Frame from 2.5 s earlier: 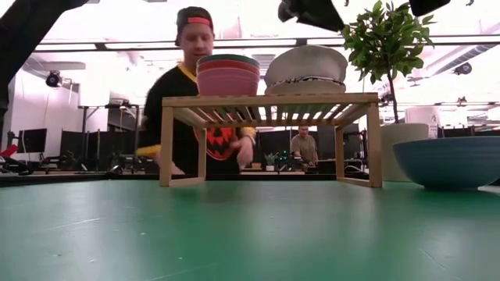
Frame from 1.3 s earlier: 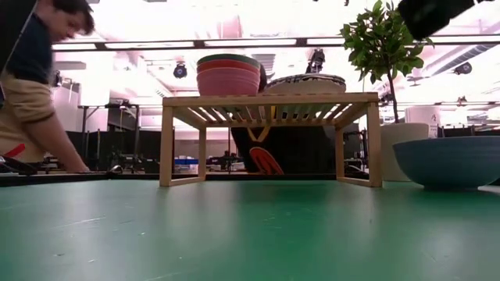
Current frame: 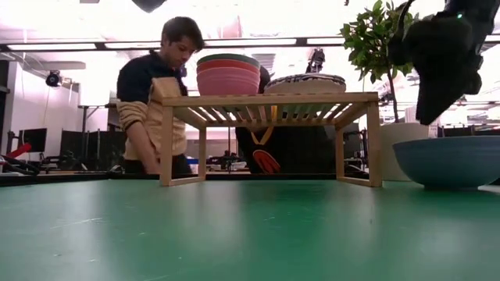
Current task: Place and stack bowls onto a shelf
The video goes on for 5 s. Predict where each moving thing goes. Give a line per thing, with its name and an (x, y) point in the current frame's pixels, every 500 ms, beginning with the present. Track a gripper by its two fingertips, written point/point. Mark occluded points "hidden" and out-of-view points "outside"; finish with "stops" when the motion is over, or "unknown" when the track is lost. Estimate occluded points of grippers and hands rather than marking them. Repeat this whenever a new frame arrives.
blue bowl: (452, 162) (446, 147) (440, 132) (380, 95) (307, 53) (234, 11) (235, 42) (231, 54) (231, 57) (232, 60) (232, 63)
robot's right gripper: (420, 121)/(424, 125) (425, 162)/(429, 161) (430, 141)/(430, 141) outside outside outside (227, 41)/(227, 41) (226, 43)/(228, 44) (216, 21)/(220, 23) (215, 38)/(216, 38) (211, 32)/(211, 32)

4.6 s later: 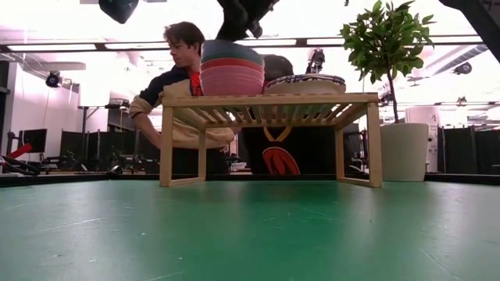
white bowl with patterned rim: hidden hidden hidden hidden hidden hidden hidden (6, 148) (121, 63) (235, 11) (296, 6)
robot's left gripper: outside outside (163, 2)/outside (175, 7)/outside (60, 59)/(58, 50) outside outside outside outside outside outside
robot's right gripper: (216, 43)/(216, 43) (209, 33)/(209, 33) outside outside outside outside outside outside outside outside outside

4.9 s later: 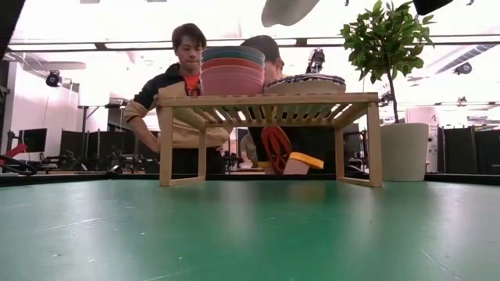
white bowl with patterned rim: (291, 4) (314, 14) (320, 36) (316, 42) (318, 52) (315, 66) (315, 66) (311, 70) stops
robot's left gripper: outside outside (320, 27)/(320, 27) (317, 33)/(317, 33) (315, 33)/(318, 34) (313, 29)/(320, 31) (340, 16)/(348, 14) (325, 52)/(329, 52) (329, 33)/(333, 33) (319, 46)/(327, 47) (336, 14)/(348, 10)

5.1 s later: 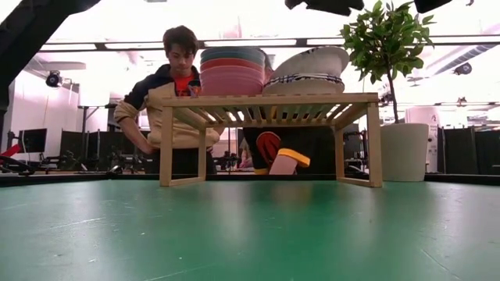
white bowl with patterned rim: (310, 67) (310, 67) (310, 67) (306, 73) (305, 79) stops
robot's left gripper: (347, 10)/(357, 5) (340, 37)/(341, 37) (343, 34)/(343, 34) (329, 49)/(329, 49) (326, 46)/(326, 46) (316, 8)/(316, 8) (304, 20)/(304, 20) outside outside (135, 10)/(135, 10) (130, 36)/(130, 36)
robot's right gripper: outside outside outside outside outside outside outside outside outside (428, 2)/(428, 2) (425, 35)/(425, 35)

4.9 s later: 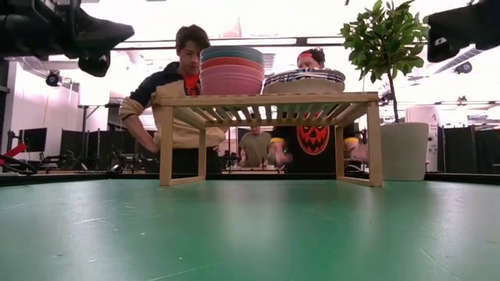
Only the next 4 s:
robot's left gripper: (131, 29)/(131, 29) (120, 40)/(120, 40) (120, 40)/(120, 40) (122, 45)/(122, 45) (122, 48)/(122, 48) (124, 54)/(124, 54) (125, 58)/(125, 58) stops
robot's right gripper: (427, 29)/(427, 29) (430, 54)/(430, 54) (417, 68)/(417, 68) stops

